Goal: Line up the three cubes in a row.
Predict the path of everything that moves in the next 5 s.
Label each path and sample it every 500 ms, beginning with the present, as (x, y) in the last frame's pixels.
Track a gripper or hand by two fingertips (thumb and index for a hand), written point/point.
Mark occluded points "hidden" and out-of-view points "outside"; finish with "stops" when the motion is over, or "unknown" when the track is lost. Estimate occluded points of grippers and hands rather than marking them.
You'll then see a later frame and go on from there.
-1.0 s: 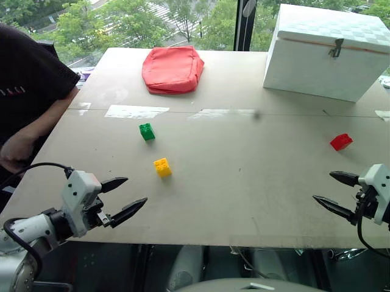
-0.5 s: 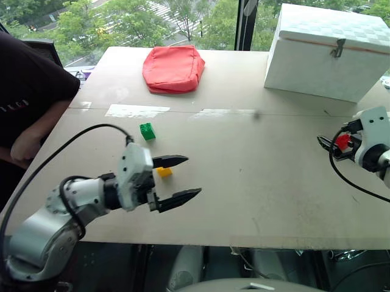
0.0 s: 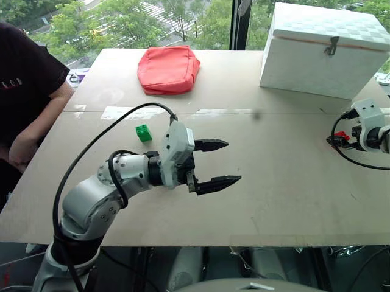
red cube: (341, 142) (340, 140) (313, 141) (269, 147) (264, 150) stops
green cube: (144, 133) (144, 133) (144, 133) (144, 133) (144, 133) (144, 133) (144, 133) (144, 133) (143, 132) (141, 129) (185, 131)
left gripper: (229, 144)/(241, 177) (231, 140)/(245, 173) (220, 144)/(235, 175) (201, 156)/(216, 185) (196, 158)/(212, 187) (176, 150)/(195, 174) (129, 129)/(153, 142) (124, 120)/(149, 121) (132, 126)/(151, 124) (133, 125)/(145, 125) (181, 123)/(189, 133)
right gripper: (341, 128)/(327, 139) (337, 132)/(331, 141) (309, 136)/(306, 146) (267, 140)/(265, 156) (261, 142)/(261, 159) (259, 139)/(257, 161) (257, 127)/(251, 162) (261, 129)/(249, 168) (269, 129)/(256, 167) (273, 128)/(261, 166) (283, 132)/(267, 165)
human hand: (12, 159)/(24, 170) (20, 152)/(31, 160) (22, 149)/(32, 157) (20, 150)/(30, 159) (21, 149)/(30, 158) (21, 149)/(30, 158) (20, 149)/(30, 158) (17, 150)/(27, 159) (20, 147)/(29, 157) outside (37, 9)/(10, 6)

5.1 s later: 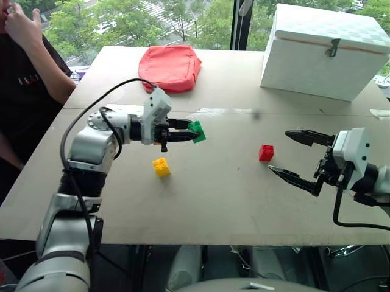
green cube: (197, 131) (222, 147) (225, 151) (228, 151) stops
yellow cube: (161, 168) (161, 168) (161, 168) (161, 168) (161, 168) (161, 168) (161, 168) (173, 156) (188, 144) (197, 147) (198, 148)
left gripper: (193, 123)/(200, 135) (223, 138)/(225, 150) (227, 142)/(229, 155) (231, 140)/(232, 155) (215, 133)/(219, 152) (167, 123)/(181, 142) (158, 153)/(169, 174) (172, 146)/(179, 163) (187, 139)/(192, 151) (197, 141)/(200, 154) (200, 140)/(201, 157)
right gripper: (285, 133)/(268, 165) (306, 161)/(289, 192) (309, 165)/(292, 196) (311, 164)/(293, 195) (304, 163)/(287, 195) (289, 162)/(277, 196) (281, 165)/(271, 200) (281, 168)/(269, 203) (282, 168)/(269, 204) (286, 168)/(271, 203) (292, 167)/(275, 201)
human hand: (37, 9)/(10, 6) (34, 13)/(13, 10) (34, 13)/(15, 10) (38, 14)/(17, 13) (40, 16)/(19, 14) outside outside outside (6, 15)/(0, 19) (6, 15)/(0, 19) outside

